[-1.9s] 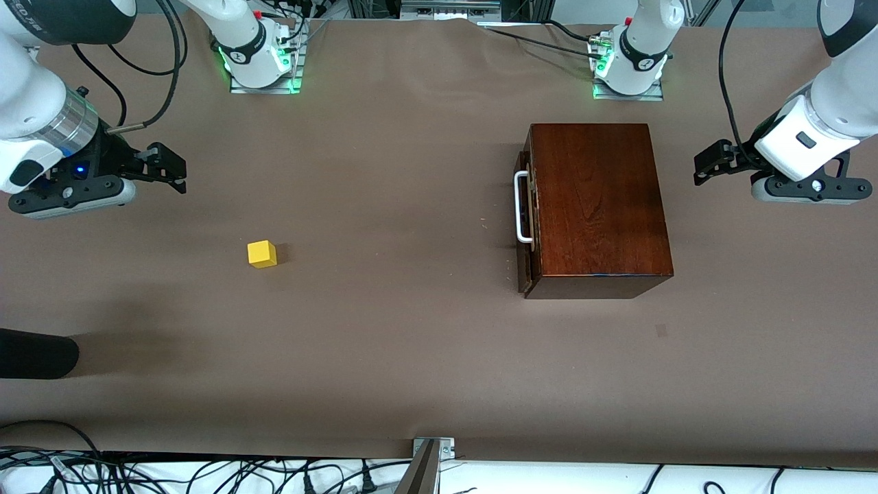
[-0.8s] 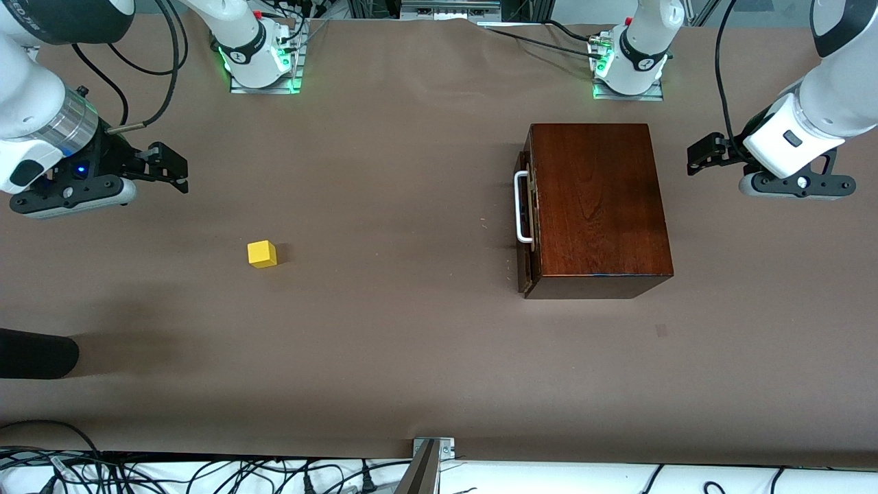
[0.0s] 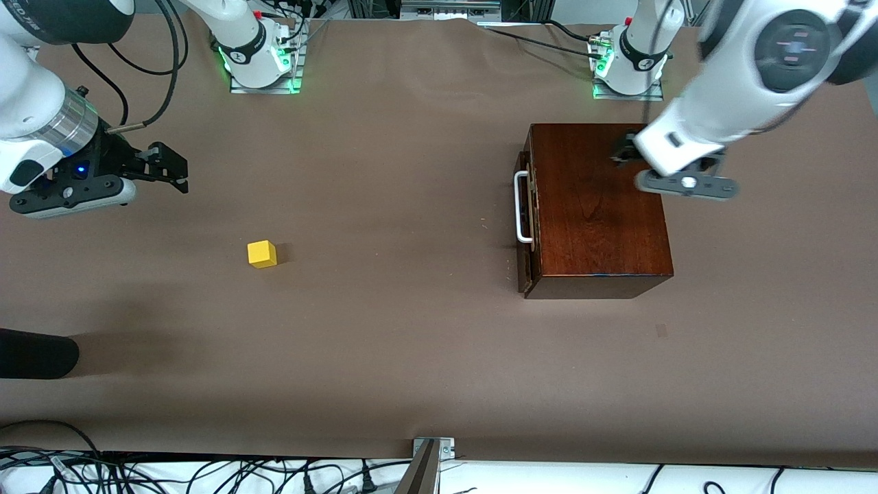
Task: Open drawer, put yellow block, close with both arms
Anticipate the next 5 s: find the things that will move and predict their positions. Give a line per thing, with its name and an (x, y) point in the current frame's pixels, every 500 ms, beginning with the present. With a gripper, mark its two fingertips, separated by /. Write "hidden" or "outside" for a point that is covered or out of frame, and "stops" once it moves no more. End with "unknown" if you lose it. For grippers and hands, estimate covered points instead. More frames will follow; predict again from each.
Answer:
yellow block: (262, 254) (262, 254) (262, 254) (262, 254) (262, 254) (262, 254) (260, 255) (252, 257) (236, 257) (225, 257) (246, 251)
wooden drawer with white handle: (549, 207) (549, 207) (549, 207) (549, 207) (548, 207) (540, 207) (528, 207) (517, 207) (513, 207) stops
robot's left gripper: (624, 157)/(676, 164) (524, 169)/(571, 171) (474, 187)/(515, 185) (481, 200)/(519, 197) (483, 209)/(520, 204) (475, 213)/(511, 207) (460, 213)/(497, 208) (443, 211)/(479, 207) (441, 210)/(478, 206) (438, 206)/(475, 206) (448, 192)/(490, 191)
robot's right gripper: (128, 201)/(184, 189) (127, 203)/(183, 192) (139, 220)/(193, 209) (176, 243)/(224, 233) (223, 265)/(263, 256) (241, 260)/(277, 252) (253, 256)/(274, 251) (231, 260)/(254, 254) (208, 259)/(234, 253) (213, 258)/(239, 251) (223, 255)/(249, 247)

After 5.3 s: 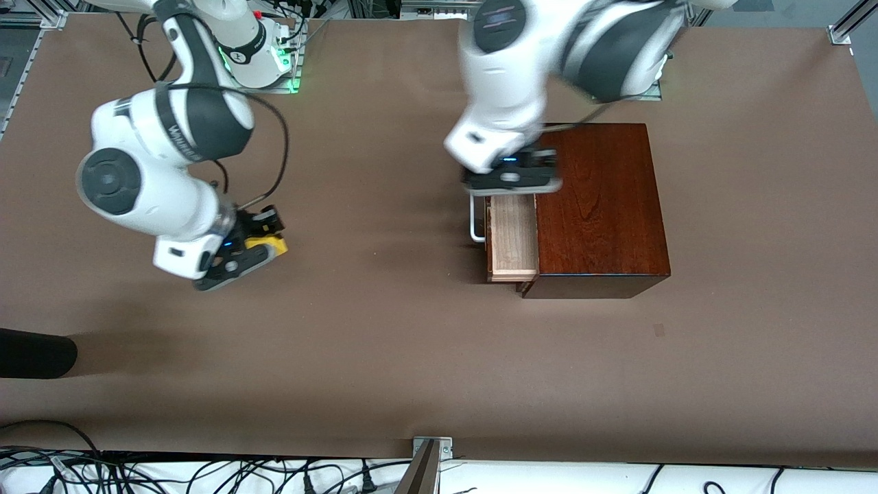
yellow block: (266, 244) (399, 201) (503, 152) (511, 170) (509, 176) (506, 182) stops
robot's left gripper: (488, 185)/(537, 182) (614, 196)/(670, 197) (700, 193)/(757, 195) (711, 189)/(766, 189) (706, 191)/(760, 192) (706, 191)/(760, 192) (705, 190)/(759, 192) (700, 187)/(754, 189) (695, 181)/(749, 183) (609, 135)/(653, 161) (494, 107)/(520, 147)
robot's right gripper: (253, 248)/(277, 236) (381, 207)/(398, 187) (500, 161)/(504, 140) (511, 181)/(509, 161) (504, 192)/(503, 173) (503, 203)/(501, 171) (466, 196)/(476, 160) (255, 231)/(305, 191) (126, 191)/(182, 171) (109, 164)/(168, 152) (122, 169)/(181, 156)

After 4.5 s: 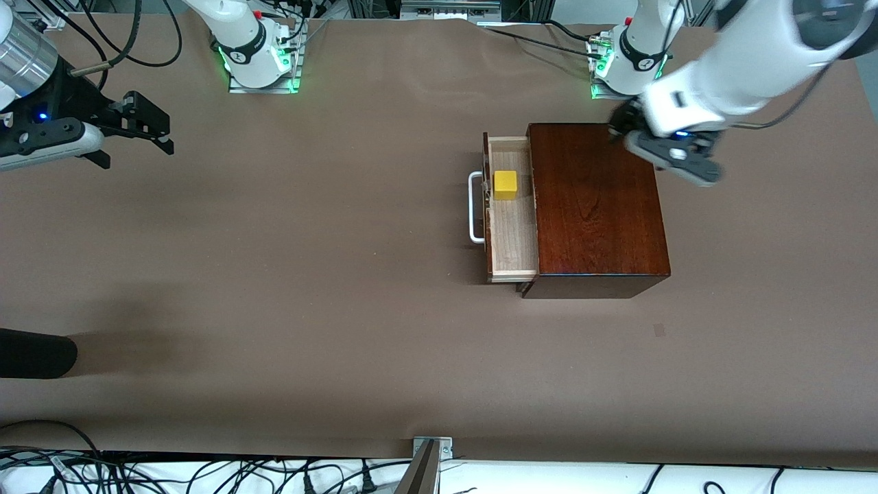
wooden drawer with white handle: (508, 207) (508, 207) (508, 207) (508, 207) (509, 207) (514, 207) (534, 207) (549, 207) stops
robot's left gripper: (618, 138)/(663, 161) (499, 106)/(527, 145) (463, 141)/(473, 184) (430, 164)/(434, 204) (442, 175)/(443, 213) (477, 182)/(477, 219) (512, 184)/(515, 222) (509, 185)/(513, 224) (577, 187)/(600, 232) (671, 219)/(714, 257) (708, 196)/(766, 206)
robot's right gripper: (111, 164)/(170, 151) (119, 167)/(179, 155) (140, 177)/(199, 163) stops

